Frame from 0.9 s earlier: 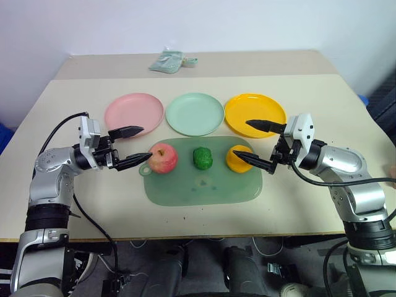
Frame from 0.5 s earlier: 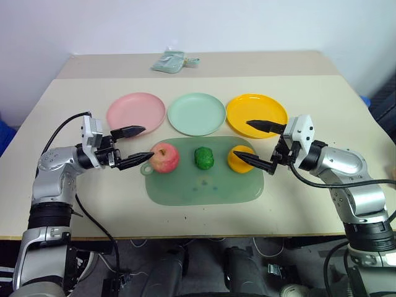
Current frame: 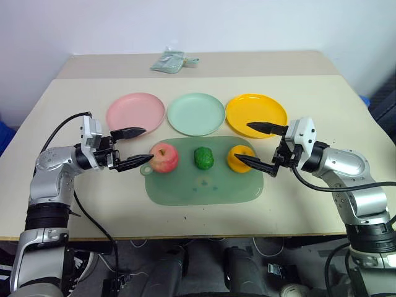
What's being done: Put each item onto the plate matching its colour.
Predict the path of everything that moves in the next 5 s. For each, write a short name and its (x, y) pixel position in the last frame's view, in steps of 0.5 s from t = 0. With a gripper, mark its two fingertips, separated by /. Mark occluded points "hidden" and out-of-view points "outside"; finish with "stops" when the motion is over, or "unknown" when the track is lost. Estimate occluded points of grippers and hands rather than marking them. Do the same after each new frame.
red apple: (163, 158) (163, 158) (156, 136) (139, 105) (126, 115) (125, 120) stops
bumpy green lime: (204, 158) (204, 158) (204, 158) (204, 158) (204, 158) (204, 158) (205, 158) (205, 156) (187, 113) (198, 121) (201, 120)
yellow-orange citrus fruit: (241, 159) (241, 159) (241, 159) (241, 159) (241, 159) (241, 159) (241, 159) (241, 159) (241, 159) (241, 159) (242, 148)
left gripper: (147, 130)/(154, 155) (167, 137)/(173, 163) (157, 118)/(168, 139) (131, 91)/(151, 99) (127, 92)/(148, 95) (168, 84)/(186, 105) (194, 118)/(203, 137) (214, 143)/(217, 159) (185, 99)/(198, 106) (181, 91)/(202, 97) (189, 100)/(204, 115)
right gripper: (246, 124)/(234, 155) (241, 137)/(233, 170) (238, 128)/(229, 163) (234, 120)/(224, 156) (234, 118)/(223, 154) (235, 120)/(224, 154) (239, 122)/(227, 154) (244, 124)/(231, 152) (249, 116)/(234, 142) (253, 109)/(235, 132) (253, 114)/(235, 133)

